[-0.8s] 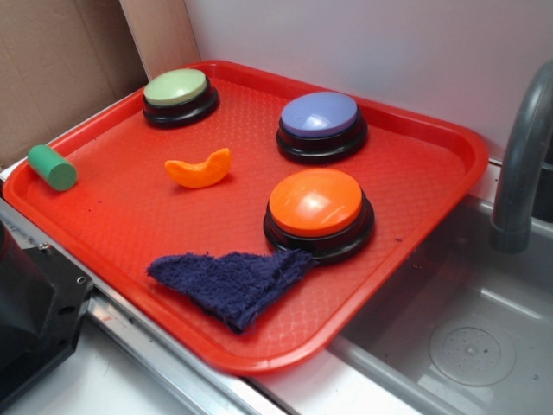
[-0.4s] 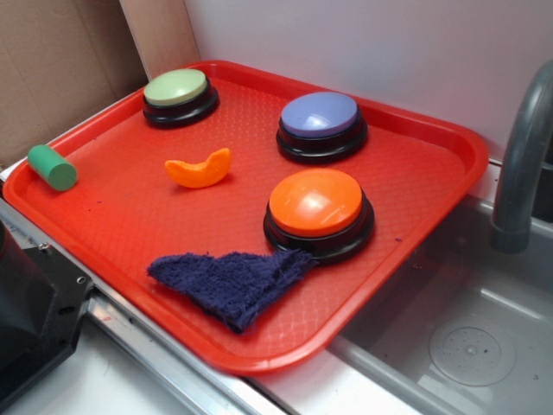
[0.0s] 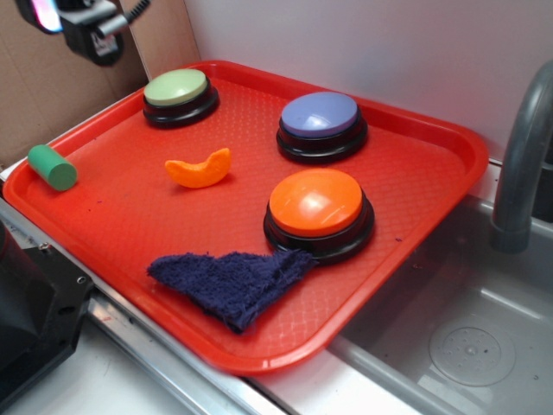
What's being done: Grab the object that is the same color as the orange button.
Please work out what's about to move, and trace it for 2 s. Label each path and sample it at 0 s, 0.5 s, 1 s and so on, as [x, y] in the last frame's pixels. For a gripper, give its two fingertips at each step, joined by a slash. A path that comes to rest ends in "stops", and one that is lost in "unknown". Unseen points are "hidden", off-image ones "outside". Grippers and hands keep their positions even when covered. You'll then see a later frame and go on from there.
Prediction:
robot's right gripper: [70, 44]/[113, 66] [171, 128]/[196, 156] [175, 132]/[200, 161] [212, 169]/[229, 196] [211, 172]/[223, 188]

